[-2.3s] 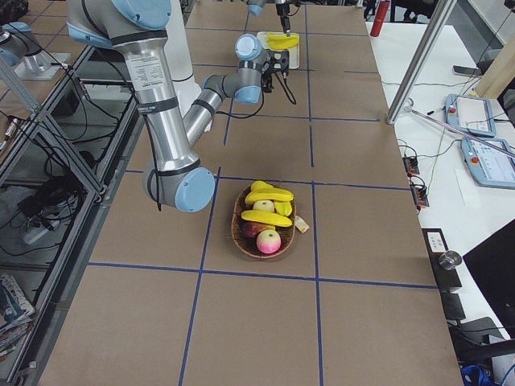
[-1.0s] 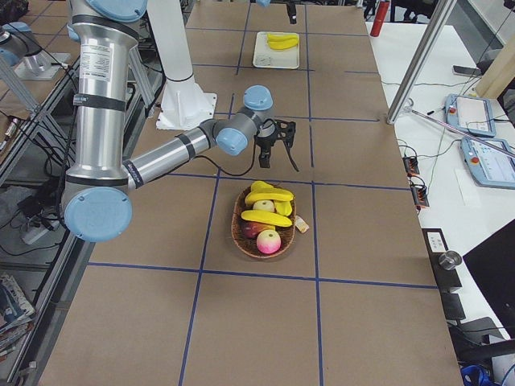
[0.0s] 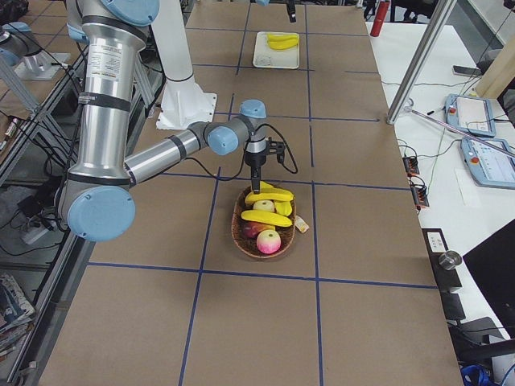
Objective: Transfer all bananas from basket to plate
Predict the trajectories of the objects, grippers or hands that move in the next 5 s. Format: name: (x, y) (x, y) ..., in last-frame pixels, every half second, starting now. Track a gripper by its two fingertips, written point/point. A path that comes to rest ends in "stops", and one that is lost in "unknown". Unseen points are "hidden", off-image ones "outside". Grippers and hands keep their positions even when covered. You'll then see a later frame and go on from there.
yellow banana: (270, 195) (270, 195) (270, 195) (270, 195) (270, 195) (271, 193) (272, 191) (276, 168) (282, 136) (288, 103) (284, 89)
robot's left gripper: (291, 22)/(293, 22) (291, 22)/(293, 22) (291, 22)/(293, 22) (291, 22)/(293, 22) (291, 22)/(293, 22) (291, 22)/(293, 22) (291, 23)/(293, 23) (291, 23)/(293, 23) (292, 24)/(294, 24) (299, 29)/(301, 28) (299, 40)/(305, 33)
robot's right gripper: (257, 177)/(257, 193) (254, 183)/(255, 197) (254, 188)/(256, 201) (254, 192)/(256, 203) (254, 192)/(256, 203) (254, 195)/(255, 202) (258, 192)/(259, 199) (261, 169)/(263, 176) (272, 129)/(274, 136) (277, 99)/(277, 108) (266, 83)/(266, 91)

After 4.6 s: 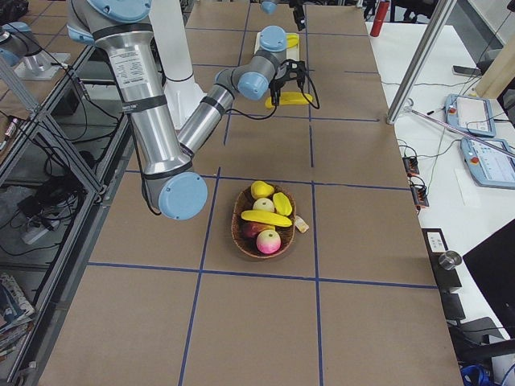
yellow banana: (289, 99) (283, 87) (277, 75) (272, 65) (271, 65) (271, 66) (270, 66) (270, 67) (275, 63) (283, 55) (283, 50)
robot's left gripper: (300, 31)/(302, 29) (298, 43)/(304, 35) (289, 51)/(296, 40) (279, 58)/(286, 47) (272, 67)/(279, 56) (269, 73)/(275, 63) (271, 73)/(273, 69) (268, 73)/(270, 70) (277, 72)/(279, 69) (288, 60)/(290, 60) (284, 52)/(286, 53)
robot's right gripper: (276, 97)/(276, 105) (265, 81)/(264, 89) (256, 67)/(256, 76) (255, 63)/(255, 71) (254, 63)/(255, 71) (254, 63)/(254, 71) (253, 63)/(254, 71) (253, 57)/(254, 74) (254, 54)/(254, 74) (260, 59)/(260, 79) (265, 66)/(265, 86)

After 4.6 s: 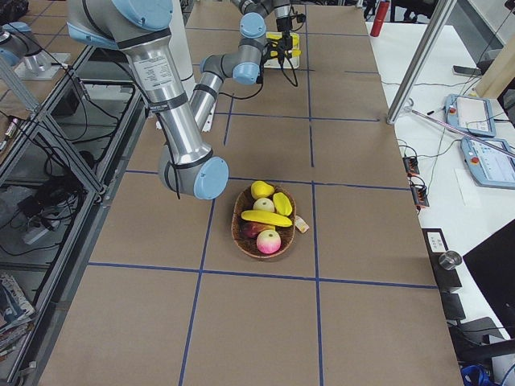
yellow banana: (283, 54) (283, 49) (282, 45) (282, 41) (282, 42) (282, 45) (281, 49) stops
robot's left gripper: (288, 59)/(289, 59) (284, 51)/(285, 53) (283, 50)/(285, 52) (285, 49)/(287, 51) (283, 44)/(286, 50) (285, 37)/(288, 40) (287, 37)/(290, 39) stops
robot's right gripper: (261, 60)/(261, 80) (265, 67)/(265, 87) (266, 67)/(265, 87) (266, 67)/(265, 87) (268, 70)/(267, 90) (269, 94)/(265, 113) (262, 122)/(260, 141) (263, 148)/(262, 170) (259, 181)/(257, 204) (256, 198)/(254, 221) (253, 203)/(250, 224)

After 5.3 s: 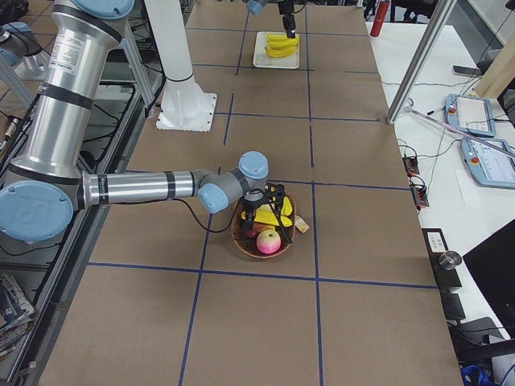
yellow banana: (266, 218) (267, 216) (269, 214) (272, 207) (288, 174) (304, 141) (298, 114) (287, 89) (280, 71) stops
robot's left gripper: (289, 38)/(293, 39) (289, 38)/(293, 39) (289, 38)/(293, 39) (289, 38)/(293, 39) (289, 38)/(293, 39) (289, 42)/(293, 42) (289, 49)/(294, 46) (286, 53)/(293, 49) (284, 59)/(290, 55) (281, 66)/(286, 62) (277, 71)/(282, 67)
robot's right gripper: (252, 205)/(250, 226) (256, 207)/(254, 227) (256, 210)/(255, 220) (260, 204)/(259, 213) (273, 180)/(273, 191) (290, 138)/(290, 148) (287, 95)/(287, 104) (271, 78)/(271, 86) (265, 68)/(265, 76) (263, 65)/(263, 73) (262, 64)/(262, 72)

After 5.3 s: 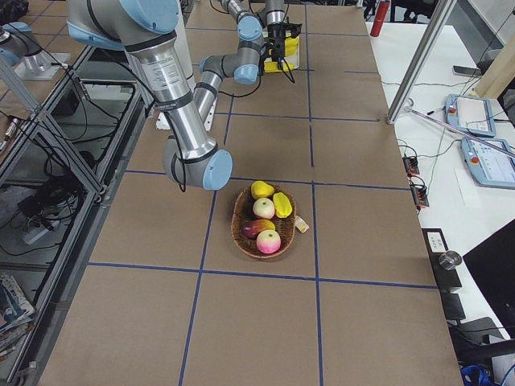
yellow banana: (278, 67) (278, 66) (278, 66) (279, 62) (280, 54) (281, 45) (282, 41) (282, 42) (281, 52) (281, 58) (281, 58)
robot's left gripper: (277, 72)/(281, 68) (278, 73)/(280, 72) (278, 73)/(280, 71) (287, 70)/(289, 70) (293, 58)/(296, 60) (287, 53)/(290, 55) (286, 53)/(288, 55) (287, 47)/(292, 54) (291, 36)/(296, 41) (302, 10)/(301, 19) outside
robot's right gripper: (262, 64)/(262, 72) (262, 61)/(262, 71) (262, 54)/(263, 74) (265, 56)/(266, 76) (272, 64)/(272, 84) (272, 66)/(272, 86) (272, 66)/(272, 87) (273, 66)/(273, 87) (283, 78)/(284, 98) (298, 116)/(302, 132) (316, 168)/(325, 190)

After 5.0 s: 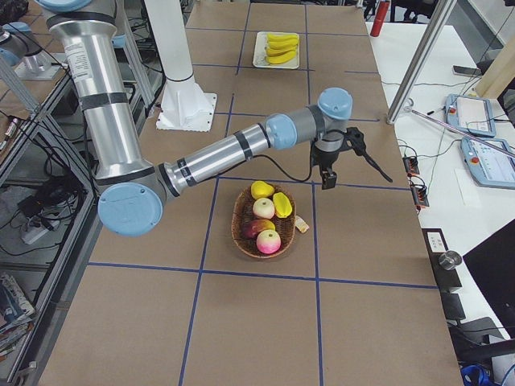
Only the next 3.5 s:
robot's right gripper: (316, 168)/(325, 190) (317, 208)/(326, 235) (306, 221)/(313, 249) (300, 236)/(304, 267) (276, 259)/(276, 291) (272, 263)/(271, 294) (279, 254)/(278, 284) (280, 254)/(278, 284)

